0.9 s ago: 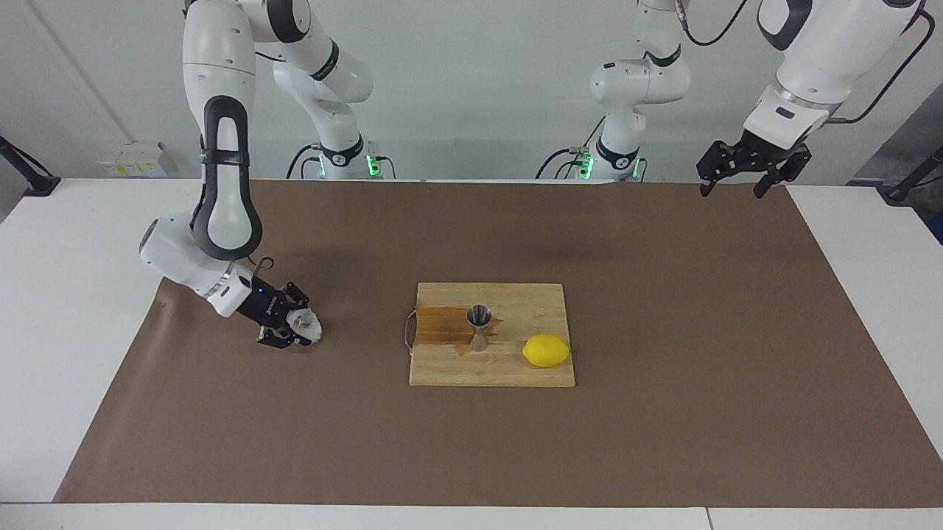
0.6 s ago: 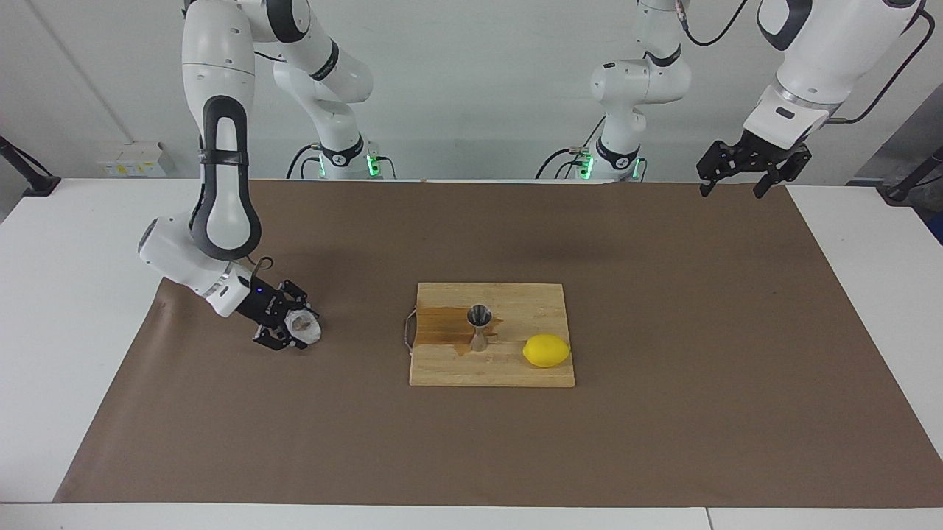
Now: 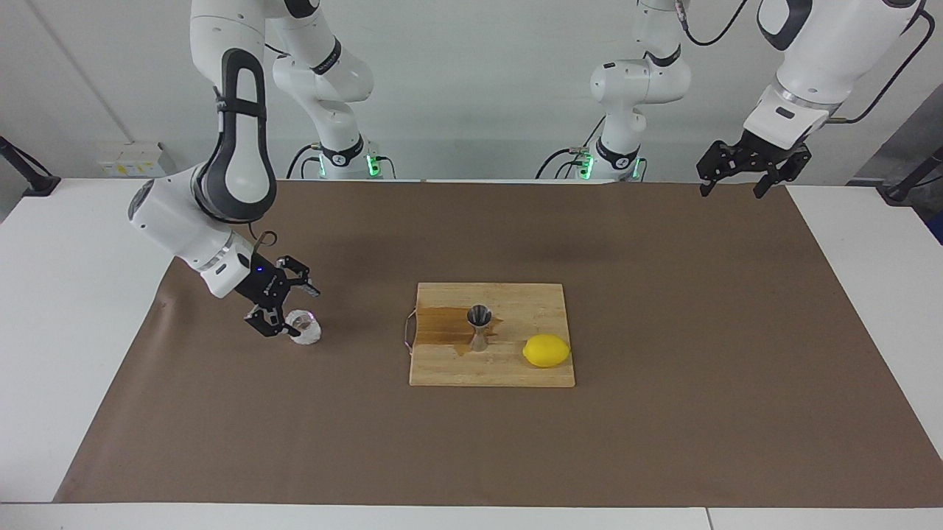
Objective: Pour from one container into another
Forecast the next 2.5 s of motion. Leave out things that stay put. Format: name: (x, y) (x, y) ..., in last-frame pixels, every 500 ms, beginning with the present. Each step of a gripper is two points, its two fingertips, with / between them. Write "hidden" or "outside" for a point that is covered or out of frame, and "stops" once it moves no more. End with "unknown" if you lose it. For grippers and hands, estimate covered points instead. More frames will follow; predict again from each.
robot's right gripper: (299, 334)/(317, 297) (279, 315)/(310, 281) (249, 284)/(291, 266) (229, 226)/(276, 231) (217, 197)/(267, 203) (211, 206)/(262, 209)

